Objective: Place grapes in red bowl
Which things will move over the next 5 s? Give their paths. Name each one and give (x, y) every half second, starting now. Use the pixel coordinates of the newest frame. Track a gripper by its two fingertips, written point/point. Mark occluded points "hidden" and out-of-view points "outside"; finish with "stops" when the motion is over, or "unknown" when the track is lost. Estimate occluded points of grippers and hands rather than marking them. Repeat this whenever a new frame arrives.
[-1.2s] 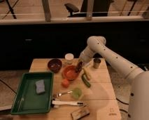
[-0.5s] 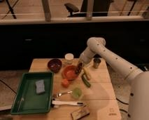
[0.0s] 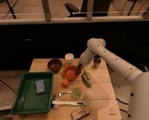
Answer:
bunch of dark grapes: (79, 69) (79, 70) (79, 70) (79, 70) (78, 70) (75, 71) (72, 72) stops
robot's right gripper: (80, 68)/(79, 68) (80, 69)/(78, 68) (81, 71)/(77, 68) (81, 71)/(76, 67) (81, 72)/(75, 67) (82, 73)/(72, 66) stops

